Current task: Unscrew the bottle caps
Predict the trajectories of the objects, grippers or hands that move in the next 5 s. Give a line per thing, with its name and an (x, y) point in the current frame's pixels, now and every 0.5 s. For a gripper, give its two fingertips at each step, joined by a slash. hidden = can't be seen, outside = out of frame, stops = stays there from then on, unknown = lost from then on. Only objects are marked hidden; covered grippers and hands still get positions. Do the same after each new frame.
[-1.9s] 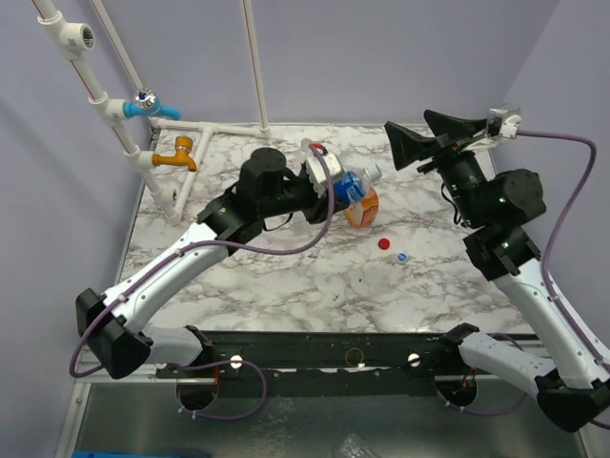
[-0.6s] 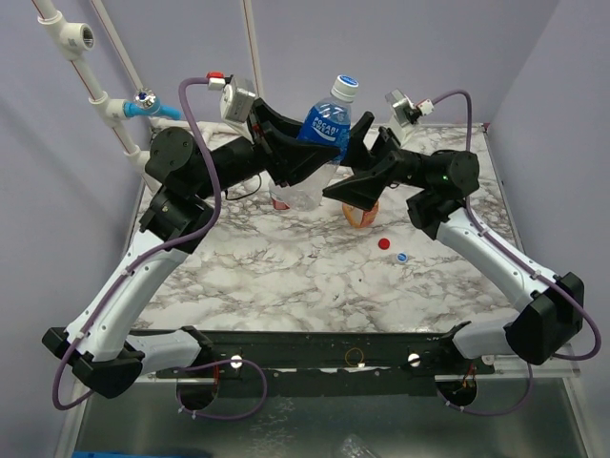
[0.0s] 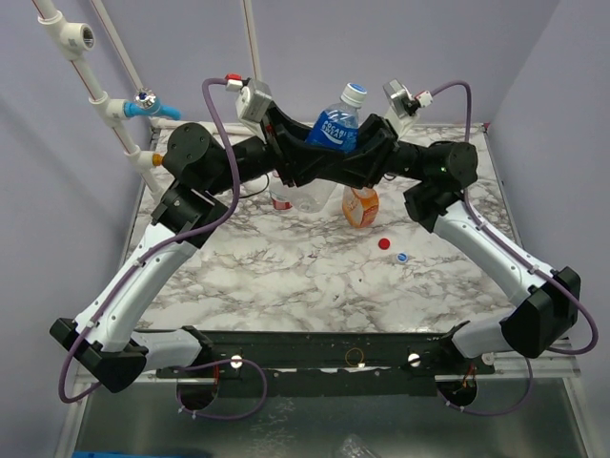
Pocari Sweat bottle with blue label and white-blue cap: (330, 149) (329, 168) (332, 186) (326, 191) (320, 196) (313, 205) (317, 204) (319, 199) (316, 190) (293, 176) (300, 161)
robot's left gripper: (338, 138)/(346, 153) (330, 123)/(339, 161) (326, 118)/(330, 152) (336, 124)/(339, 136) (335, 134)/(336, 144) (330, 151)/(330, 164) (335, 153)/(334, 166) (343, 155)/(341, 167) (331, 142)/(330, 157) (324, 130)/(326, 144) (316, 128)/(316, 128)
robot's right gripper: (313, 168)/(311, 162) (319, 190)/(316, 178) (326, 209)/(321, 196) (321, 213)/(316, 201) (322, 217)/(312, 186) (325, 209)/(308, 168) (323, 212)/(299, 176) (316, 212)/(295, 190) (306, 193)/(297, 168) (266, 171)/(280, 147) (275, 152)/(300, 133)

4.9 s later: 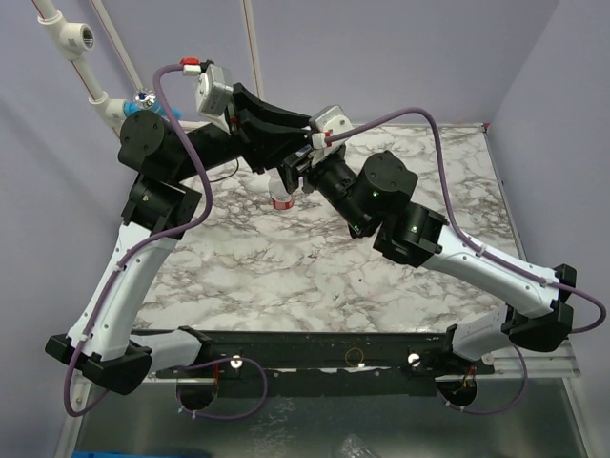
Pocari Sweat bottle with blue label and white-blue cap: (292, 160) (337, 162) (343, 176) (349, 189) (355, 202) (328, 222) (313, 224) (310, 221) (311, 221) (310, 217) (311, 204)
robot's left gripper: (314, 122)/(318, 132) (291, 115)/(308, 161) (306, 145)/(315, 184) (313, 169)/(322, 205) (302, 149)/(304, 202) (314, 162)/(302, 211) (312, 173)/(293, 229) (320, 171)/(306, 212) (318, 181)/(313, 195) (317, 179)/(312, 194) (318, 166)/(316, 180)
robot's right gripper: (273, 147)/(299, 129) (323, 169)/(342, 140) (311, 209)/(321, 174) (300, 185)/(316, 152) (325, 211)/(337, 176) (299, 257)/(295, 220) (294, 230)/(288, 199) (293, 236)/(287, 205) (294, 236)/(288, 205) (291, 230)/(287, 199) (289, 215)/(290, 185)

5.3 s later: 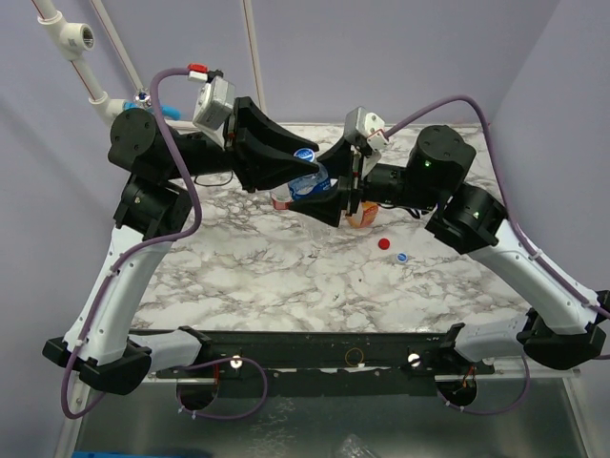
Pocari Sweat bottle with blue label and white-blue cap: (312, 195) (320, 175) (315, 164) (309, 153) (316, 170) (331, 205) (320, 220) (317, 219) (311, 209) (314, 203) (314, 199)
robot's left gripper: (318, 151)/(318, 165) (316, 130)/(321, 140) (300, 115)/(308, 121) (286, 104)/(295, 108) (265, 90)/(299, 100) (300, 120)/(303, 168) (309, 168)/(290, 221) (310, 174)/(291, 225) (309, 174)/(300, 203) (311, 170)/(302, 201) (311, 163)/(309, 177)
robot's right gripper: (290, 198)/(297, 169) (298, 174)/(314, 150) (288, 153)/(313, 134) (288, 134)/(316, 122) (287, 148)/(314, 132) (305, 215)/(307, 182) (302, 239)/(295, 208) (297, 239)/(288, 208) (291, 228)/(283, 196) (296, 221)/(288, 191) (295, 215)/(289, 184)

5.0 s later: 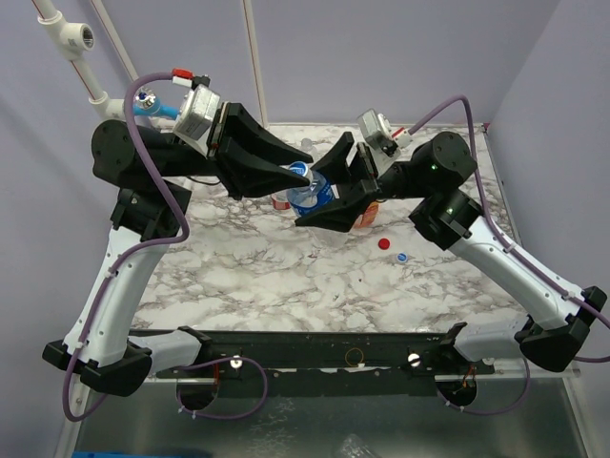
Pocari Sweat bottle with blue label and white-blue cap: (314, 198) (308, 174) (299, 153) (312, 155) (346, 183) (316, 194) (305, 189) (303, 173) (301, 165) (298, 159) (301, 160)
robot's left gripper: (311, 163)/(309, 177) (310, 128)/(312, 141) (295, 105)/(301, 115) (277, 92)/(307, 119) (297, 155)/(301, 206) (314, 174)/(310, 220) (315, 193)/(313, 209) (312, 173)/(315, 190) (309, 165)/(314, 180) (305, 160)/(312, 175) (304, 159)/(312, 174)
robot's right gripper: (295, 214)/(289, 184) (287, 177)/(294, 148) (270, 146)/(293, 123) (278, 137)/(306, 121) (324, 178)/(344, 149) (293, 194)/(309, 162) (284, 182)/(300, 154) (304, 139)/(331, 111) (291, 120)/(317, 102) (299, 112)/(327, 99) (304, 116)/(320, 107)

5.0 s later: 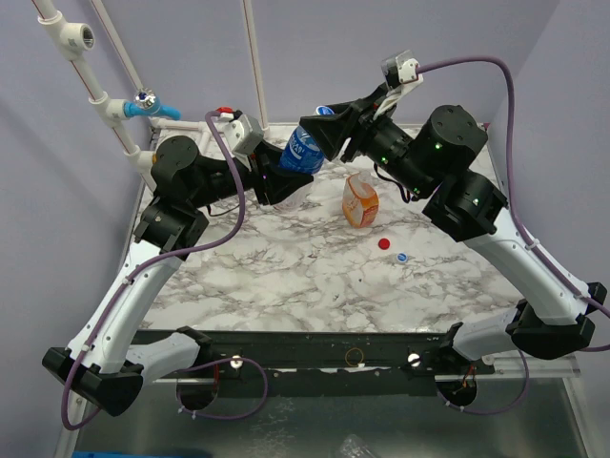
Pocari Sweat bottle with blue label and white-blue cap: (301, 160) (306, 174) (311, 188) (303, 163) (304, 160) (304, 157) (303, 164) (300, 177) (300, 184) (298, 178) (295, 169)
robot's left gripper: (304, 159)/(312, 174) (307, 160)/(314, 174) (317, 188)/(318, 204) (308, 165)/(314, 179) (307, 160)/(315, 174) (307, 159)/(314, 173) (308, 148)/(324, 179) (315, 163)/(321, 176) (322, 199)/(319, 215) (316, 172)/(320, 188) (308, 155)/(317, 169)
robot's right gripper: (304, 116)/(320, 107) (304, 121)/(313, 112) (328, 159)/(325, 145) (329, 121)/(341, 88) (317, 114)/(327, 95) (306, 112)/(307, 108) (304, 124)/(306, 117) (299, 128)/(302, 121) (315, 176)/(309, 164) (309, 128)/(322, 92) (285, 117)/(312, 100)

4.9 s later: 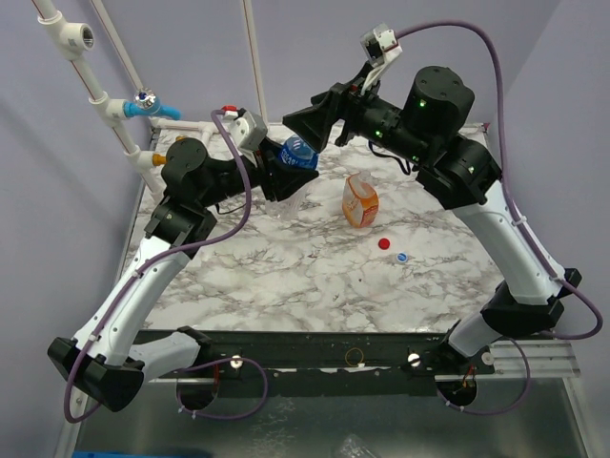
Pocari Sweat bottle with blue label and white-blue cap: (295, 169) (295, 169) (296, 174) (298, 196) (295, 167) (295, 164) (298, 173) (302, 192) (299, 196) (297, 182) (295, 168)
robot's left gripper: (309, 156)/(317, 170) (307, 153)/(316, 166) (312, 161)/(319, 176) (320, 186)/(321, 202) (308, 153)/(317, 167) (307, 151)/(317, 164) (307, 152)/(316, 164) (324, 200)/(321, 218) (319, 178)/(321, 196) (307, 147)/(316, 161) (306, 147)/(316, 161)
robot's right gripper: (283, 119)/(309, 101) (292, 119)/(302, 114) (295, 133)/(301, 125) (307, 173)/(305, 135) (303, 106)/(327, 83) (295, 115)/(313, 102) (297, 118)/(302, 113) (318, 179)/(313, 166) (330, 148)/(338, 104) (295, 119)/(315, 104) (300, 112)/(304, 109)

